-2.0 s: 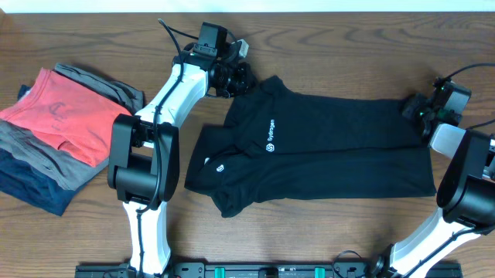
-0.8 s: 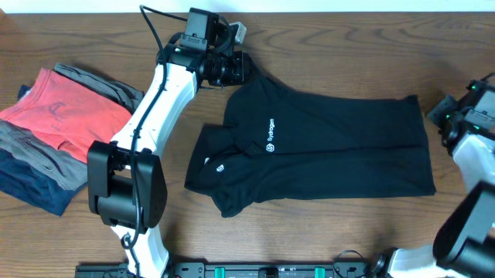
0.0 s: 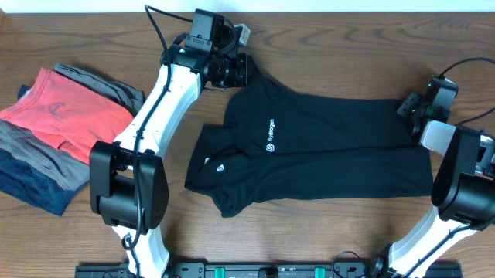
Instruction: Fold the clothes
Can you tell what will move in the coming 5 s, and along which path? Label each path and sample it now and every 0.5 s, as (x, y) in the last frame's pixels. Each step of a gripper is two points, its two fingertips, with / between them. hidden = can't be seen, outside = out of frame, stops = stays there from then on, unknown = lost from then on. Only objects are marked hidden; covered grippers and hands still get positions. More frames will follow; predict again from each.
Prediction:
black T-shirt: (306, 147) (306, 147) (306, 147) (302, 161) (300, 170) (300, 171) (300, 172) (300, 172) (300, 172) (298, 171) (293, 170)
robot's left gripper: (255, 75)/(256, 74) (256, 75)/(256, 74) (255, 77)/(256, 77) (244, 112)/(245, 112) (231, 152)/(232, 152) (225, 173)/(226, 173) (227, 187)/(228, 187) (214, 189)/(233, 187) (198, 162)/(219, 159) (198, 160)/(219, 157) (198, 158)/(219, 155)
robot's right gripper: (409, 98)/(423, 107) (412, 101)/(417, 104) (418, 110)/(418, 110) (442, 129)/(442, 129) (437, 156)/(437, 156) (441, 159)/(441, 159) (440, 161)/(440, 161) (433, 164)/(452, 177) (413, 169)/(433, 183) (423, 172)/(423, 172) (408, 143)/(408, 143)

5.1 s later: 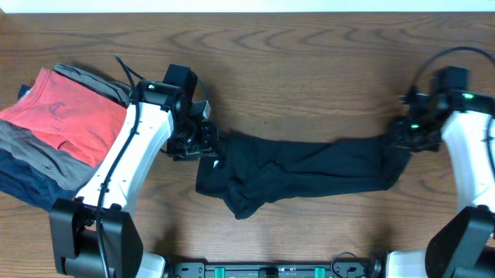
black T-shirt: (292, 170) (284, 171) (281, 171) (281, 171) (281, 171) (284, 170) (247, 167) (254, 166) (280, 169) (283, 166) (284, 164)
robot's left gripper: (198, 158)/(219, 155) (198, 158)/(219, 155) (197, 158)/(220, 155) (193, 162)/(228, 158) (199, 173)/(231, 171) (224, 179)/(227, 179) (186, 168)/(188, 168) (237, 146)/(238, 146) (287, 156)/(292, 156) (295, 154)/(311, 156) (233, 118)/(255, 117)
robot's right gripper: (389, 144)/(389, 144) (342, 160)/(342, 160) (309, 159)/(324, 159) (342, 145)/(368, 149) (351, 146)/(378, 151) (351, 146)/(378, 151) (358, 148)/(386, 152) (366, 149)/(394, 155) (366, 150)/(394, 156) (365, 149)/(394, 155) (316, 145)/(341, 141)

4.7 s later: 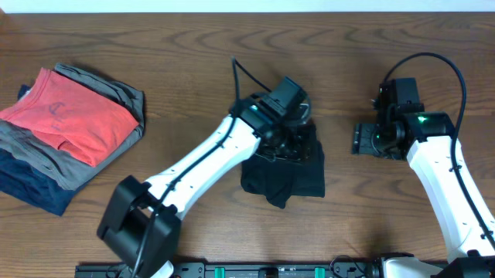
black T-shirt: (284, 164) (284, 164) (286, 165) (286, 167) (284, 169) (280, 171) (294, 166) (305, 162) (311, 165) (319, 170) (234, 108)
robot's left gripper: (290, 155)/(308, 157) (228, 122)/(251, 119) (239, 158)/(261, 158) (243, 173)/(262, 174) (228, 128)/(258, 127) (231, 145)/(259, 144) (217, 194)/(243, 192) (233, 155)/(267, 151) (262, 144)/(291, 138) (304, 152)/(305, 152) (220, 95)/(221, 94)
robot's right gripper: (351, 142)/(380, 146) (307, 152)/(330, 148) (323, 171)/(323, 171) (352, 170)/(356, 170) (333, 162)/(338, 162) (297, 180)/(300, 179) (310, 155)/(319, 154) (318, 146)/(336, 145) (347, 137)/(374, 138) (349, 141)/(376, 142) (353, 143)/(380, 144)

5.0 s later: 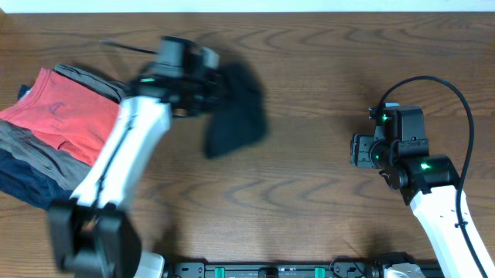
black T-shirt: (234, 108) (112, 93) (93, 99) (76, 104) (70, 104) stops
robot's left gripper: (220, 95)/(221, 94) (84, 82)/(85, 81) (18, 125)/(36, 90) (62, 99)/(83, 68) (178, 140)/(215, 133) (171, 170)/(212, 167) (146, 175)/(188, 173) (143, 184)/(185, 182) stops
robot's right gripper: (353, 143)/(380, 144) (353, 144)/(380, 145) (353, 144)/(380, 145) (347, 138)/(379, 140) (330, 150)/(366, 155) (338, 175)/(376, 186) (362, 173)/(404, 179) (361, 185)/(404, 191) (371, 180)/(415, 184) (363, 158)/(412, 152) (346, 160)/(388, 151)

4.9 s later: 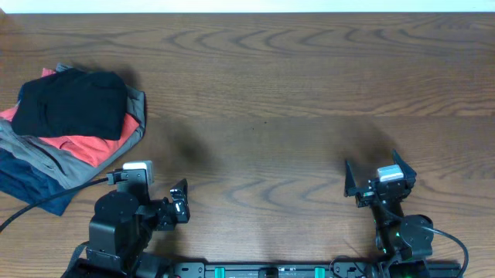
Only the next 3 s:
robot's left gripper: (143, 184)/(185, 182) (143, 184)/(185, 182) (143, 184)/(185, 182) (128, 187)/(168, 177) (131, 164)/(168, 155) stops

